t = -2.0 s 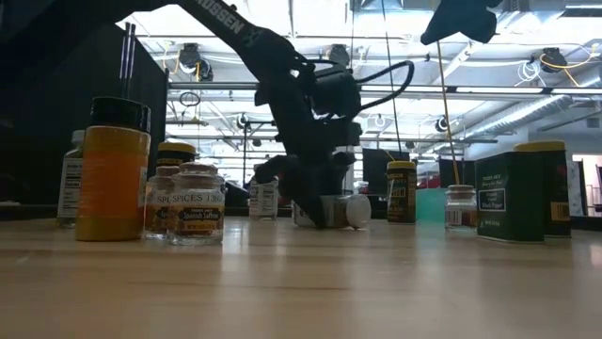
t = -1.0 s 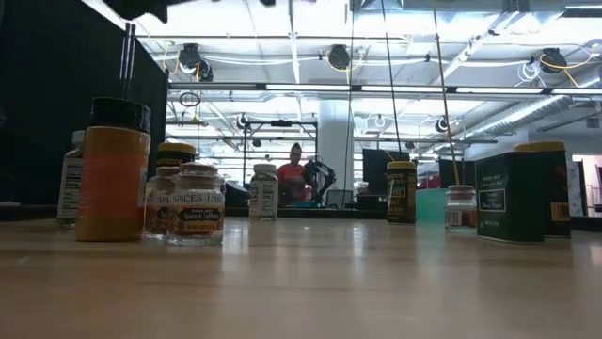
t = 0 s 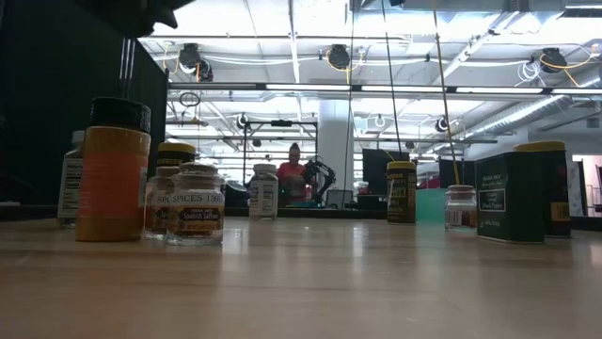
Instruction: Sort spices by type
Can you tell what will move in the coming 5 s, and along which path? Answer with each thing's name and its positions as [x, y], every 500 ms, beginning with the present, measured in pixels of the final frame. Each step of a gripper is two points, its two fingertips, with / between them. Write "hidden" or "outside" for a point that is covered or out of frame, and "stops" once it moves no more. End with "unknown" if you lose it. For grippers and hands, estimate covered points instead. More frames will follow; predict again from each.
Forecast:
white-labeled spice bottle: hidden hidden hidden hidden [345, 17] [338, 27] [330, 38] [271, 61] [208, 102] [181, 128] [173, 144]
robot's left gripper: outside outside outside outside outside outside outside [269, 42]/[285, 37] [204, 92]/[216, 94] [186, 125]/[198, 125] [168, 143]/[185, 142]
robot's right gripper: outside outside outside [354, 32]/[359, 38] [351, 34]/[357, 39] [351, 33]/[356, 38] [350, 30]/[355, 36] [361, 16]/[376, 34] [362, 18]/[377, 36] [362, 22]/[376, 39] [357, 36]/[373, 48]

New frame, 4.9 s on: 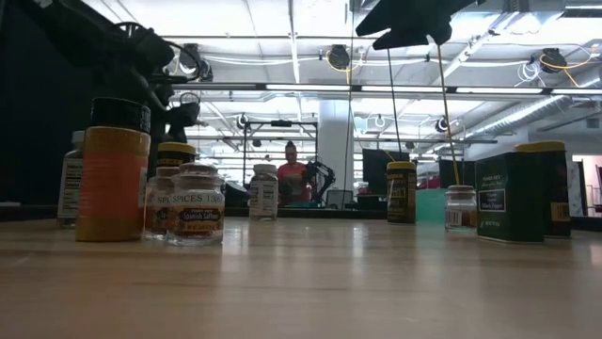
robot's left gripper: [169, 143]/[185, 142] [165, 143]/[183, 143] [168, 153]/[188, 154] [170, 162]/[190, 164] [170, 160]/[194, 161] [177, 136]/[190, 138] [158, 155]/[158, 155] [161, 175]/[161, 175] [162, 171]/[163, 171] [172, 123]/[172, 123] [172, 94]/[173, 94]

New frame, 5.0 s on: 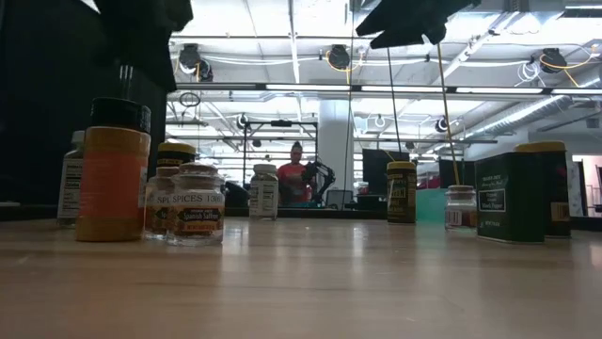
robot's left gripper: [173, 92]/[173, 92] [170, 73]/[171, 73] [184, 92]/[180, 90] [184, 111]/[175, 106] [184, 133]/[177, 129] [183, 133]/[175, 129] [184, 133]/[180, 131] [184, 133]/[177, 128] [185, 133]/[176, 128] [184, 141]/[176, 135] [183, 163]/[174, 160]

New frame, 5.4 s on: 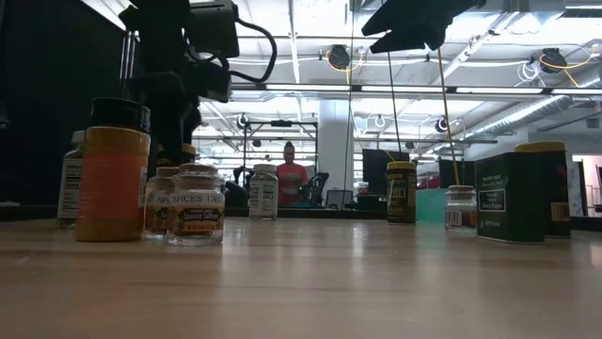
dark spice can with yellow lid: [175, 186] [146, 101] [128, 49] hidden hidden hidden hidden hidden hidden hidden hidden
robot's left gripper: [185, 166]/[176, 164] [188, 126]/[179, 118] outside outside outside outside outside outside [26, 18]/outside [156, 48]/[121, 50] outside
robot's right gripper: [363, 32]/[372, 49] [363, 32]/[372, 49] [363, 38]/[373, 55] [367, 21]/[376, 50] outside/[382, 39] outside/[384, 37] outside/[384, 37] outside/[384, 37] outside/[365, 23] [321, 54]/[341, 66] [355, 82]/[373, 94]

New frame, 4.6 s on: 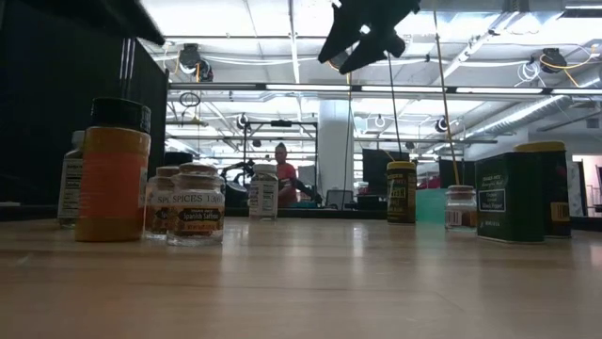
small glass saffron jar: [461, 208] [461, 208] [461, 208] [461, 208] [461, 208] [461, 208] [461, 208] [461, 208] [461, 208] [455, 161] [426, 119]
robot's left gripper: [165, 41]/[131, 36] outside outside [181, 9]/[186, 6] [179, 11]/[183, 14] [179, 13]/[182, 16] stops
robot's right gripper: [321, 60]/[340, 72] [366, 87]/[385, 98] [350, 78]/[372, 93] [382, 119]/[408, 127] [412, 133]/[441, 138] [432, 132]/[464, 138] [437, 181]/[463, 179] [455, 209]/[477, 204] [454, 217]/[472, 214] [455, 180]/[465, 178] [421, 126]/[432, 126]

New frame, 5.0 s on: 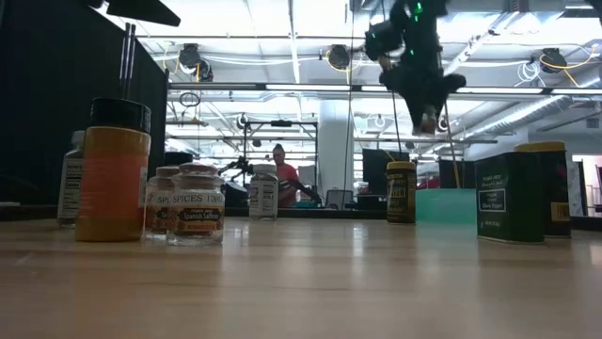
small glass saffron jar: [426, 119] [443, 163] [436, 185] [433, 185] [429, 185] [429, 185] hidden hidden hidden hidden hidden
robot's right gripper: [421, 126]/[432, 126] [437, 168]/[449, 167] [430, 187]/[441, 185] [425, 188]/[439, 186] [422, 187]/[435, 187] [422, 187]/[435, 187] [419, 188]/[434, 187] [442, 186]/[456, 182] [440, 194]/[462, 191] [441, 212]/[466, 210] [439, 213]/[461, 211]

